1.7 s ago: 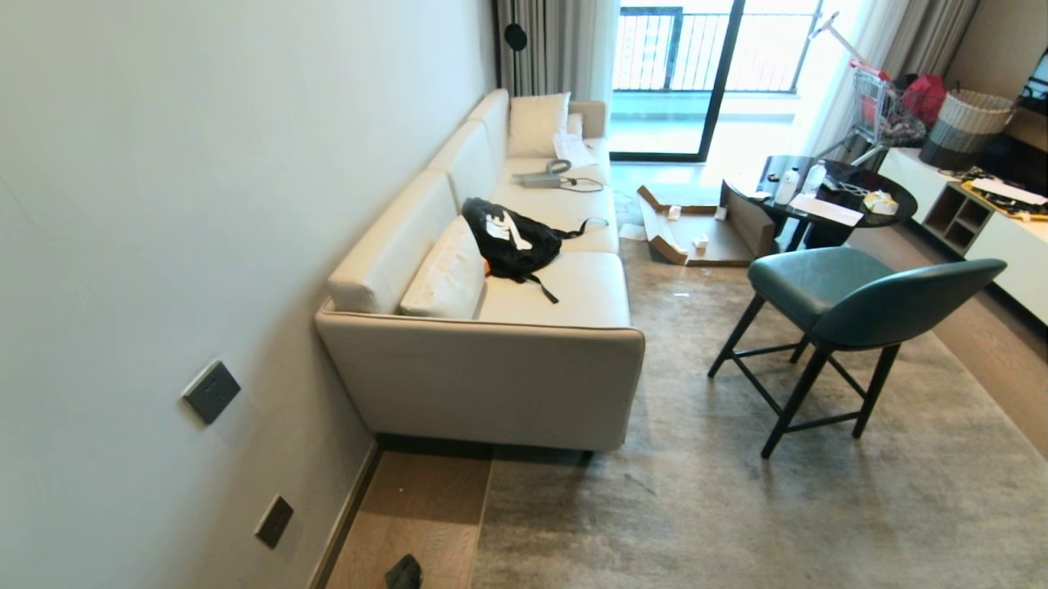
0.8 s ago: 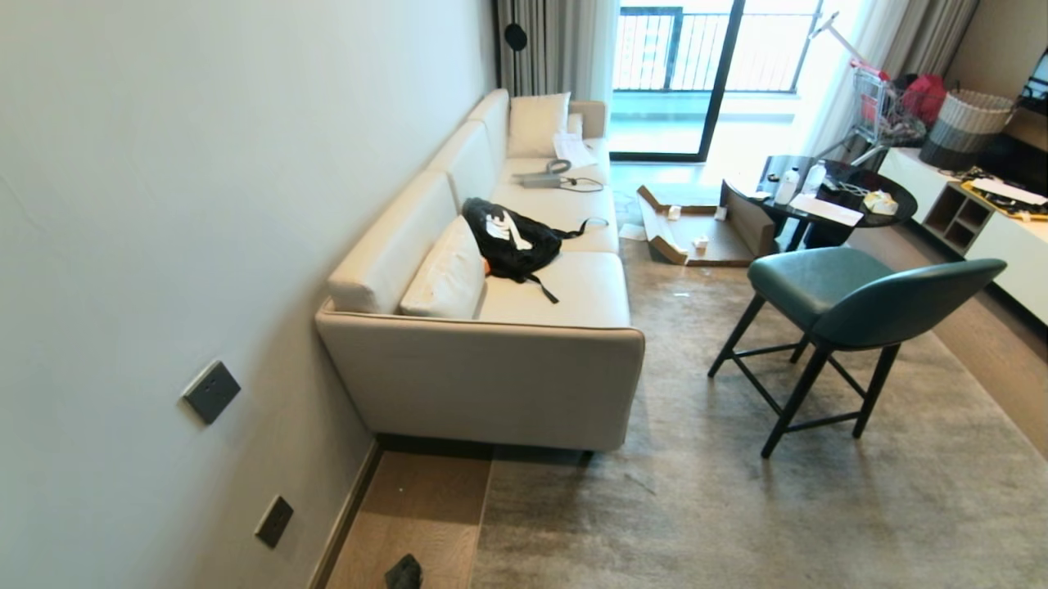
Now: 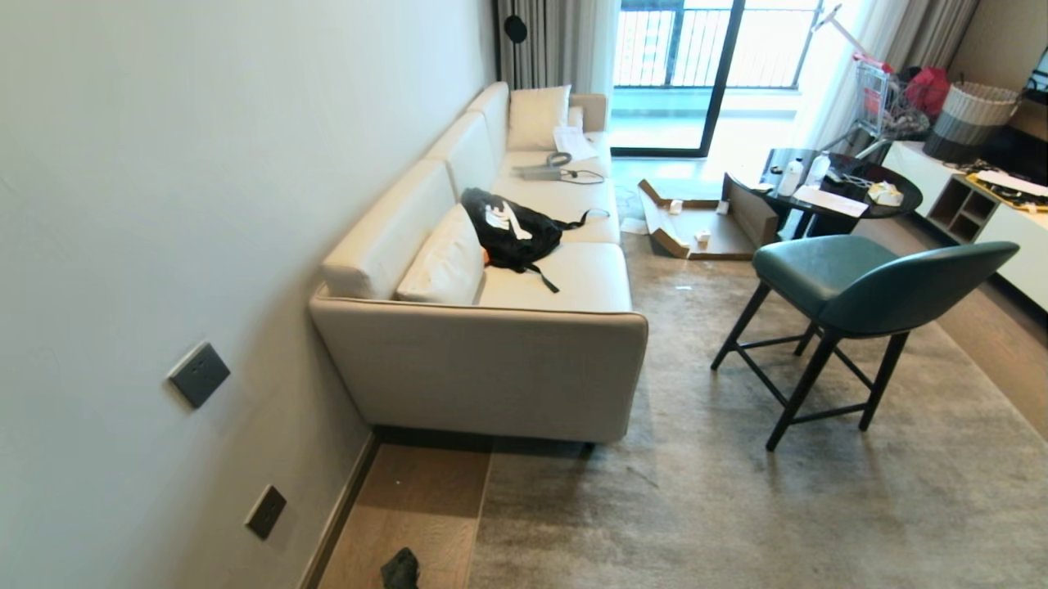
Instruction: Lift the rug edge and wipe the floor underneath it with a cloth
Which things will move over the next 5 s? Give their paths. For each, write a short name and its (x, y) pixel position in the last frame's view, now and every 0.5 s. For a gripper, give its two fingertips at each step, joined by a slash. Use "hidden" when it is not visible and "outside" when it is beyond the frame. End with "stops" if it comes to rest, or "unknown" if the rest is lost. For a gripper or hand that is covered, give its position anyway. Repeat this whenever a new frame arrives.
dark gray cloth: (399, 573) (396, 568) (391, 563) (383, 558) (377, 550) (374, 548) (373, 545) (373, 545) (373, 531) (372, 511) (369, 488)

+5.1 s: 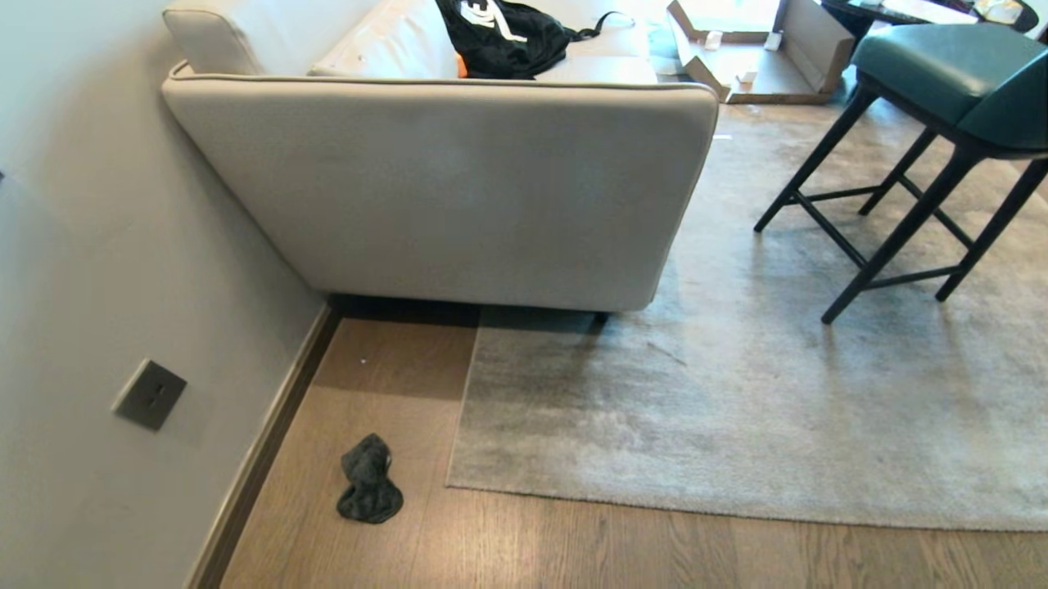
dark gray cloth: (368, 481) (365, 458) (360, 437) (352, 416) (343, 395) (333, 374) (318, 356) (299, 338) (276, 320) (265, 312) (255, 306)

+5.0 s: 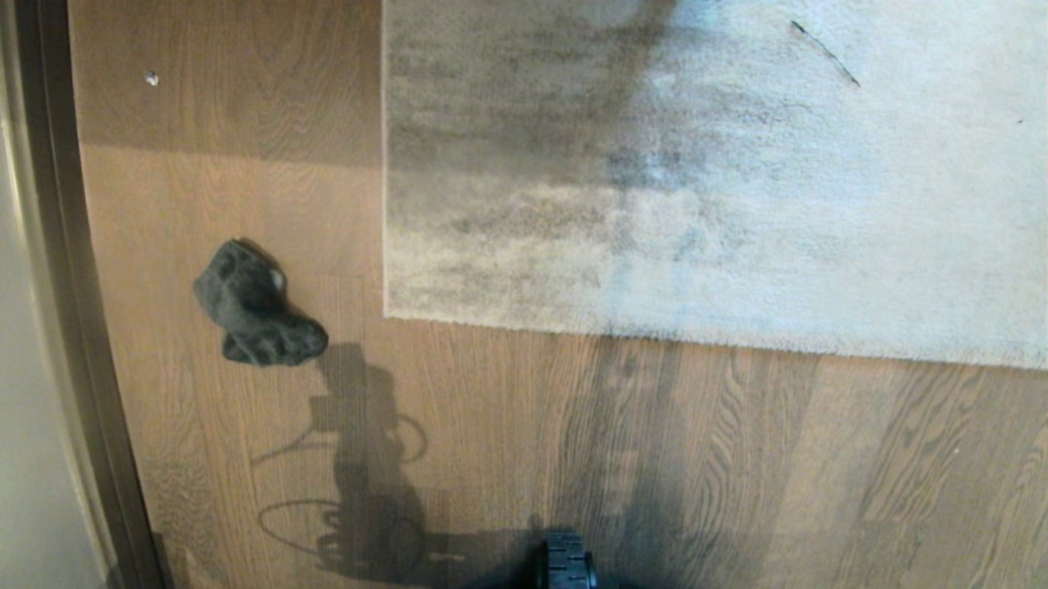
dark gray cloth: (255, 306) (255, 306) (255, 306) (259, 305) (256, 308) (228, 330) (197, 357) stops

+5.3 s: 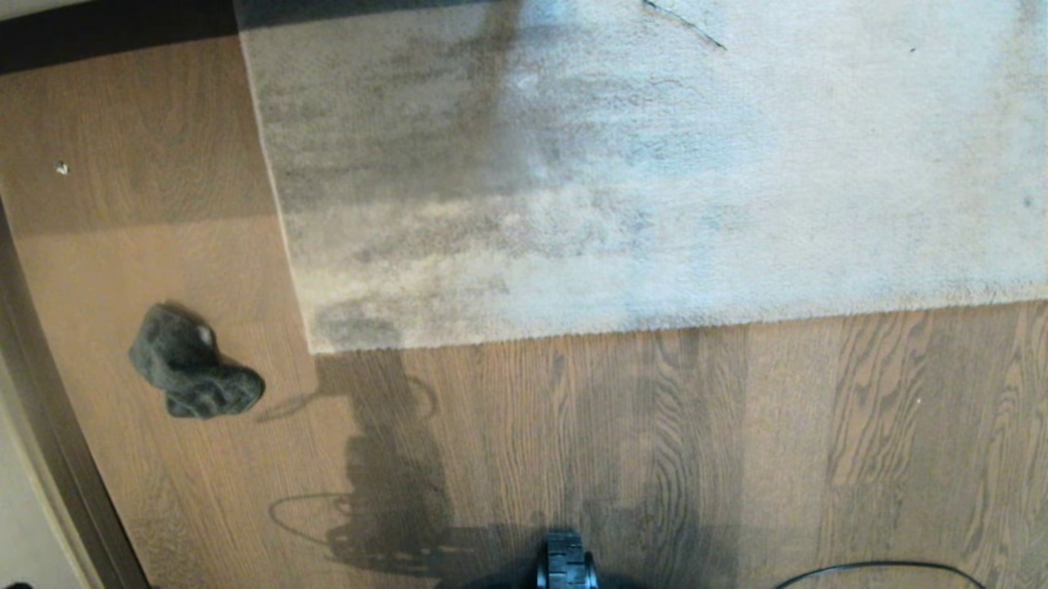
robot's left gripper: outside outside outside outside outside outside/(47, 373) (31, 372)/(127, 349) (93, 352)/(181, 332) (123, 336)/(206, 320) (102, 350)/(189, 335) (83, 396)/(174, 376)

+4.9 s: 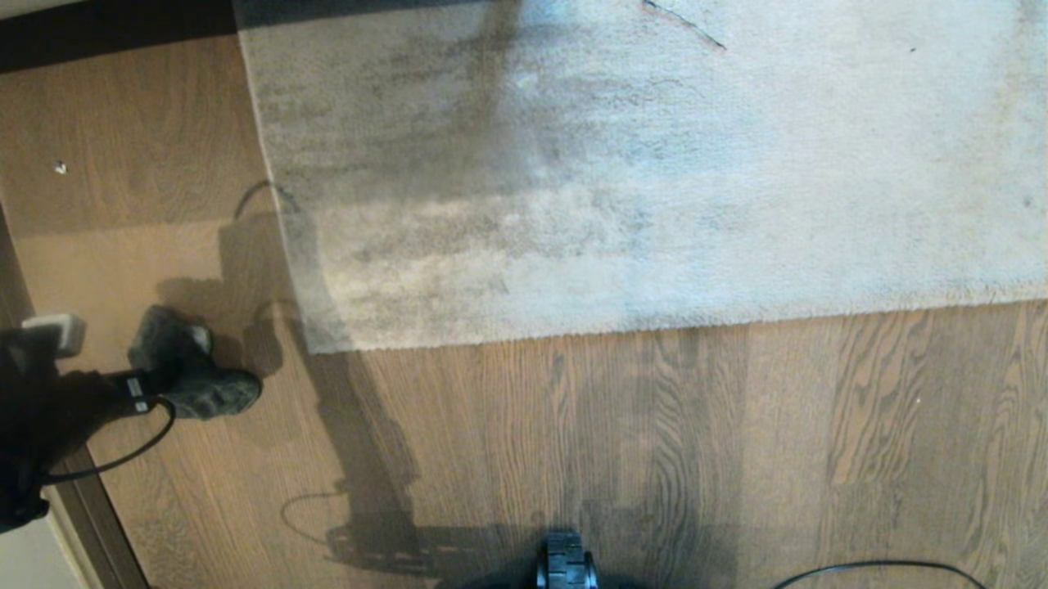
dark gray cloth: (192, 363) (190, 366) (193, 365) (191, 364) (183, 366) (166, 369) (139, 360) (127, 392) (141, 474) (127, 528) (124, 540)
robot's left gripper: (83, 384)/(174, 366) (106, 404)/(193, 386) (141, 386)/(221, 370) (158, 375)/(207, 366) (150, 378)/(153, 378) (121, 390)/(125, 389) (81, 388)/(85, 387) (62, 408)/(67, 408) (83, 544)/(89, 543) outside outside

